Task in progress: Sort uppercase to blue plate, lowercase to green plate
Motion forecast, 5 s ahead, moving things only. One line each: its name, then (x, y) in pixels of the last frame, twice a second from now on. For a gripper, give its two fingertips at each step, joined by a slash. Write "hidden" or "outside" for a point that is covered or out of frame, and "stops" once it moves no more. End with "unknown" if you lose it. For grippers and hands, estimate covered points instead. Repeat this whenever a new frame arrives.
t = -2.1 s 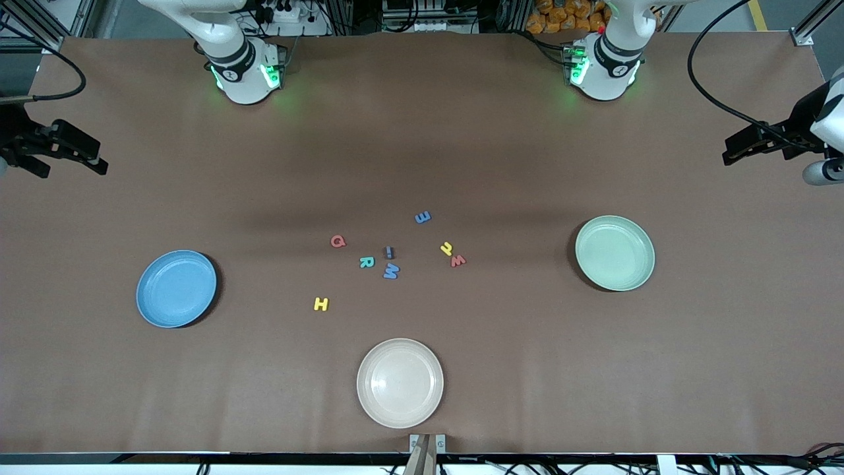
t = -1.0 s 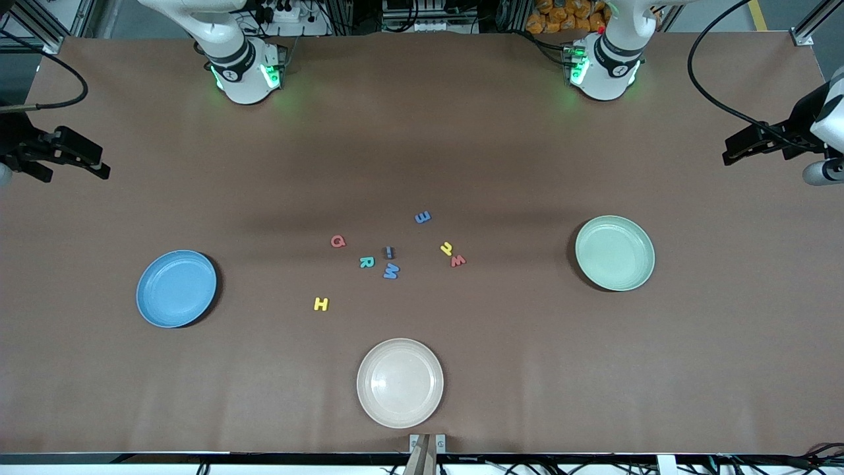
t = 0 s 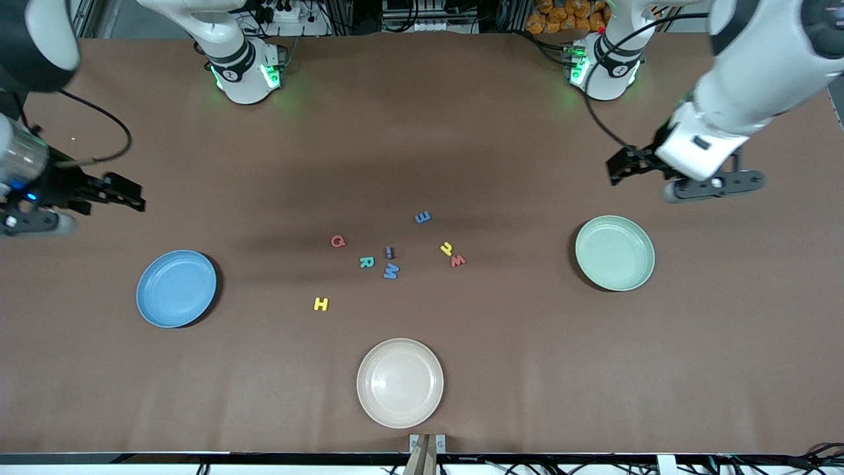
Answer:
robot's left gripper: (611, 182)/(659, 176) (552, 195)/(596, 187) (533, 211)/(573, 205) (525, 226)/(562, 219) (505, 231)/(541, 225) (476, 237)/(510, 228) (467, 253)/(501, 242) (453, 256)/(486, 246) (452, 251)/(487, 256) (460, 246)/(487, 269) (465, 247)/(486, 276)
robot's right gripper: (96, 211)/(145, 208) (155, 245)/(200, 245) (209, 278)/(249, 279) (245, 305)/(283, 305) (277, 314)/(313, 317) (295, 309)/(330, 312) (299, 305)/(333, 310) (305, 299)/(338, 306) (306, 307)/(323, 309) (303, 307)/(316, 308) (266, 309)/(279, 310)

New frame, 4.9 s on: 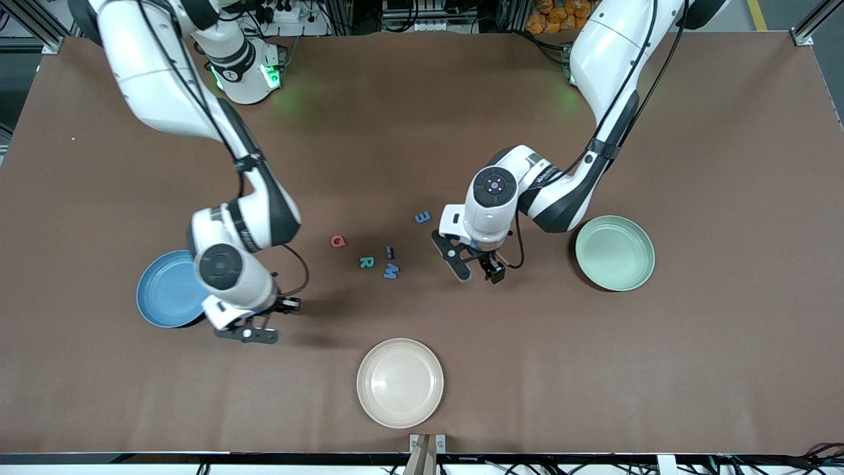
robot's left gripper: (467, 248)/(488, 276) (454, 243)/(470, 273) (452, 242)/(465, 268) (452, 244)/(463, 268) (452, 244)/(462, 267) (451, 243)/(458, 265) (453, 249)/(457, 265) (455, 255)/(457, 264) (476, 267)/(478, 276) (561, 274)/(567, 284) (604, 258)/(611, 266)
robot's right gripper: (272, 308)/(285, 310) (209, 298)/(222, 297) (162, 290)/(176, 286) (154, 287)/(188, 278) (155, 286)/(191, 277) (172, 284)/(209, 279) (197, 282)/(234, 280) (222, 277)/(258, 281) (273, 269)/(308, 272) (288, 272)/(322, 268) (309, 253)/(342, 245)

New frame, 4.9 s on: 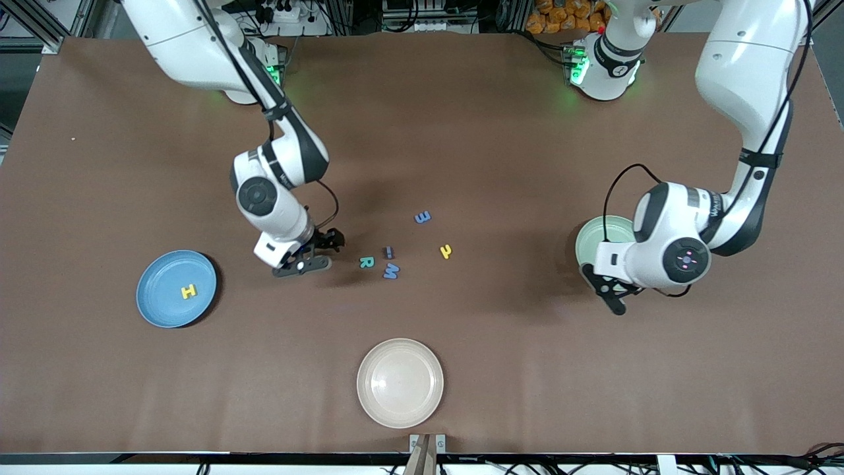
robot's left gripper: (602, 265)/(608, 274) (594, 249)/(601, 257) (598, 258)/(613, 274) (620, 268)/(652, 298) (617, 271)/(654, 297) (578, 260)/(618, 274) (542, 253)/(582, 257) (499, 248)/(538, 248) (448, 244)/(485, 240) (406, 237)/(438, 232) (399, 248)/(430, 245)
robot's right gripper: (302, 256)/(335, 249) (312, 248)/(343, 239) (318, 244)/(349, 234) (321, 243)/(352, 231) (319, 248)/(350, 235) (323, 249)/(348, 238) (329, 248)/(341, 243) (298, 261)/(310, 258) (226, 283)/(240, 279) (172, 289)/(186, 284) (132, 292)/(169, 281)

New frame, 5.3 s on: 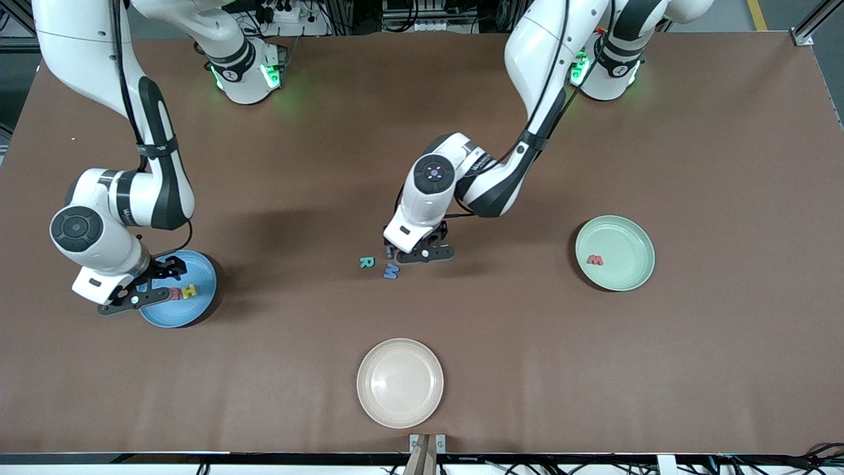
robot's left gripper: (395, 246)/(424, 243) (385, 251)/(415, 247) (375, 255)/(405, 251) (375, 256)/(403, 253) (381, 257)/(399, 255) (383, 258)/(398, 256) (386, 257)/(394, 256) (391, 254)/(395, 254) (432, 267)/(436, 267) (485, 277)/(489, 278) (552, 284)/(557, 285)
robot's right gripper: (135, 288)/(176, 277) (142, 287)/(182, 277) (144, 286)/(183, 277) (144, 286)/(184, 277) (145, 285)/(184, 276) (145, 285)/(185, 276) (155, 284)/(194, 276) (159, 283)/(198, 276) (168, 282)/(207, 276) (228, 277)/(265, 276) (283, 271)/(318, 275)

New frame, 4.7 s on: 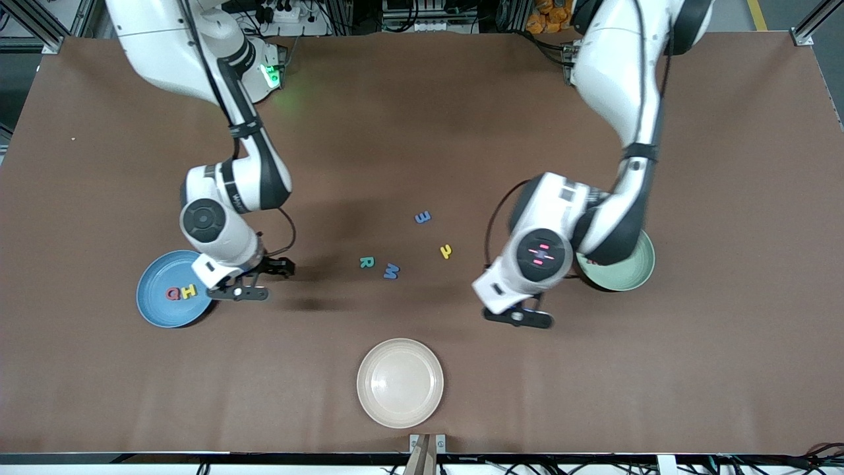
teal letter R: (367, 263) (367, 263) hidden hidden hidden hidden hidden hidden hidden hidden (203, 286)
robot's left gripper: (508, 280)/(512, 281) (567, 285)/(572, 286) (604, 278)/(608, 279) (607, 267)/(611, 268) (612, 263)/(615, 264) (607, 264)/(623, 267) (615, 268)/(634, 272) (618, 271)/(641, 276) (581, 264)/(621, 270) (512, 238)/(552, 240) (478, 226)/(518, 231)
robot's right gripper: (248, 273)/(284, 275) (296, 270)/(330, 275) (327, 264)/(361, 269) (342, 263)/(376, 266) (349, 262)/(382, 264) (357, 265)/(379, 266) (362, 266)/(375, 266) (309, 290)/(322, 291) (209, 286)/(224, 285) (160, 281)/(177, 280) (150, 279)/(188, 277)

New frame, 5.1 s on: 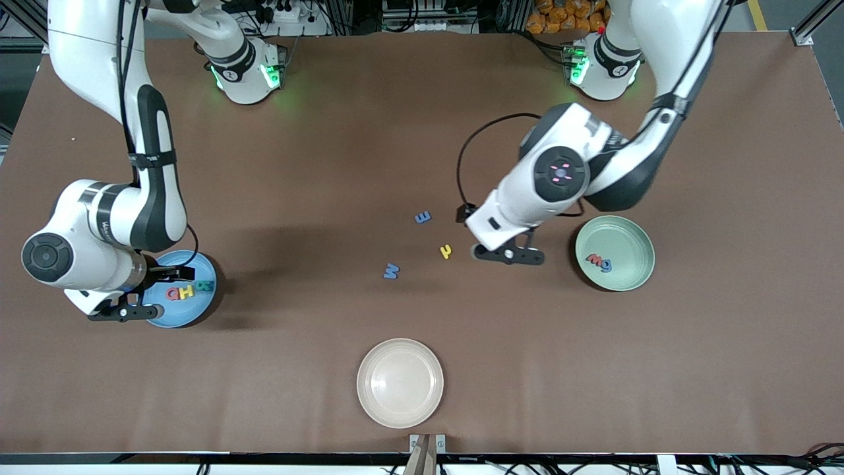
robot's left gripper: (467, 223)/(507, 228) (424, 206)/(462, 214) (403, 194)/(436, 208) (405, 191)/(431, 213) (405, 194)/(424, 220) (411, 193)/(426, 220) (412, 196)/(426, 223) (416, 201)/(430, 227) (419, 206)/(429, 228) stops

